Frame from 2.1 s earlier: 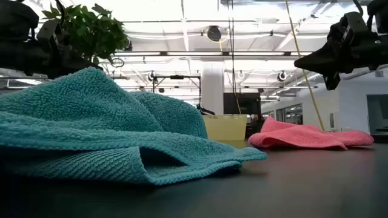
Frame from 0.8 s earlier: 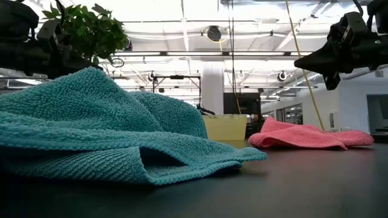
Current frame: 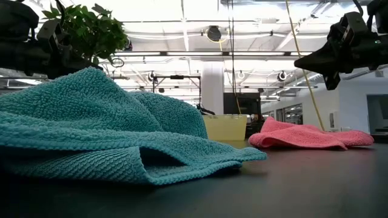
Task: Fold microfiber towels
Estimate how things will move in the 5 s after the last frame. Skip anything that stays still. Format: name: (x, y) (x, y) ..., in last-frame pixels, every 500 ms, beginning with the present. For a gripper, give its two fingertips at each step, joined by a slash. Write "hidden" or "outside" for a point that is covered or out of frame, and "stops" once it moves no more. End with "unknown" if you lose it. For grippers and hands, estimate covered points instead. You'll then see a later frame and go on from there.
left gripper: (102, 69)/(101, 70) (102, 69)/(101, 70) (103, 67)/(102, 69) (104, 60)/(102, 62) (104, 47)/(103, 50) (105, 54)/(104, 57) (110, 52)/(109, 54) (122, 42)/(121, 47) (144, 50)/(140, 60) (146, 75)/(140, 80) (138, 95)/(132, 97)
right gripper: (295, 62)/(295, 65) (294, 59)/(294, 61) (293, 51)/(293, 53) (293, 45)/(293, 48) (293, 46)/(293, 49) (293, 51)/(293, 53) (293, 49)/(293, 52) (292, 44)/(292, 48) (286, 32)/(285, 41) (265, 29)/(267, 38) (260, 38)/(263, 46)

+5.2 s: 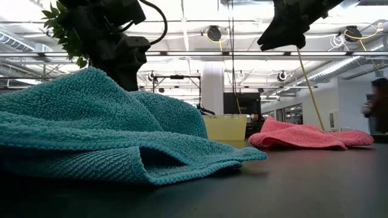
green microfiber towel: hidden hidden hidden hidden hidden hidden hidden hidden (148, 95) (144, 69) (138, 67)
pink microfiber towel: (308, 136) (308, 136) (308, 136) (308, 136) (308, 136) (308, 136) (308, 136) (308, 136) (308, 136) (309, 136) (324, 136)
left gripper: (135, 104)/(129, 105) (144, 116)/(131, 115) (144, 122)/(131, 119) (144, 113)/(130, 113) (144, 116)/(131, 116) (143, 126)/(133, 124) (142, 132)/(137, 130) (153, 111)/(150, 110) (161, 53)/(158, 53) outside outside
right gripper: (258, 42)/(261, 50) (258, 42)/(261, 49) (260, 42)/(263, 49) (261, 42)/(265, 49) (262, 42)/(265, 50) (262, 42)/(265, 50) (262, 43)/(265, 50) (262, 45)/(265, 52) (259, 53)/(263, 59) (259, 72)/(262, 75) (284, 114)/(286, 115)

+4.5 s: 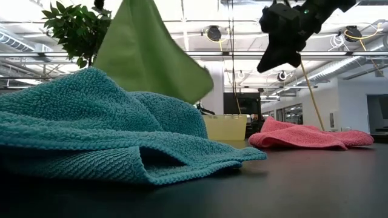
green microfiber towel: (144, 70) (138, 67) (136, 65) (139, 64) (139, 62) (136, 62) stops
pink microfiber towel: (308, 136) (323, 136) (345, 136) (365, 135) stops
right gripper: (258, 69)/(260, 72) (282, 111)/(285, 113) (301, 128)/(303, 128) (278, 99)/(280, 100) (230, 73)/(232, 76) (221, 66)/(223, 69) (213, 61)/(215, 64) (203, 65)/(205, 69) (193, 69)/(195, 74) (177, 73)/(182, 78) (172, 66)/(175, 70)

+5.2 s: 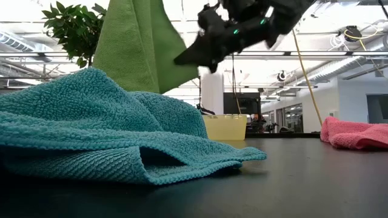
green microfiber towel: (138, 62) (167, 67) (196, 71) (201, 67) (197, 72) (199, 72) (199, 71) (196, 76) (209, 90) (205, 98) (194, 109)
left gripper: outside outside (170, 0)/(168, 1) outside outside (165, 1)/(163, 2) (160, 2)/(158, 3) (158, 4)/(156, 5) (150, 31)/(147, 32) (141, 25)/(139, 26) (127, 50)/(124, 51)
right gripper: (174, 61)/(176, 64) (205, 31)/(207, 33) (236, 1)/(238, 3) outside outside (241, 5)/(242, 7) (243, 1)/(244, 2) (258, 15)/(260, 17) (269, 37)/(270, 39) (275, 70)/(277, 72) (257, 87)/(259, 89)

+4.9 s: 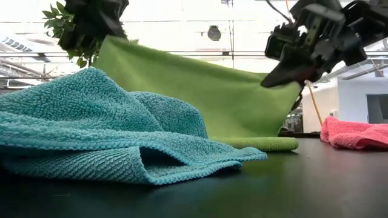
green microfiber towel: (194, 105) (194, 121) (198, 132) (199, 137) (199, 138) (199, 138) (199, 138) (201, 139) stops
left gripper: (128, 41)/(125, 42) (124, 81)/(121, 81) (126, 100)/(122, 101) (130, 107)/(121, 107) (134, 104)/(124, 105) (124, 114)/(117, 115) (110, 131)/(106, 131) (112, 135)/(109, 135) (114, 138)/(111, 137) (126, 129)/(122, 129) (129, 118)/(123, 119)
right gripper: (261, 84)/(263, 86) (246, 99)/(248, 101) (247, 108)/(250, 112) (246, 115)/(249, 118) (250, 105)/(254, 109) (245, 113)/(248, 116) (239, 132)/(241, 134) (245, 135)/(247, 136) (250, 135)/(253, 135) (253, 121)/(256, 123) (247, 109)/(250, 111)

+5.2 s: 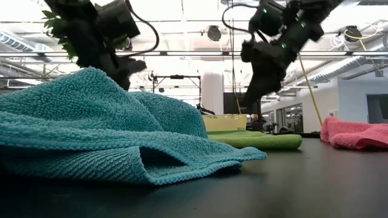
left gripper: (125, 115)/(118, 116) (125, 105)/(116, 106) (123, 112)/(114, 113) (126, 119)/(117, 120) (129, 127)/(121, 126) (130, 133)/(122, 131) (126, 136)/(120, 134) (122, 137)/(119, 136) stops
right gripper: (243, 104)/(246, 107) (249, 97)/(252, 100) (253, 116)/(258, 118) (252, 120)/(258, 123) (251, 125)/(257, 128) (253, 130)/(262, 133) (251, 133)/(260, 135) (247, 135)/(251, 137) stops

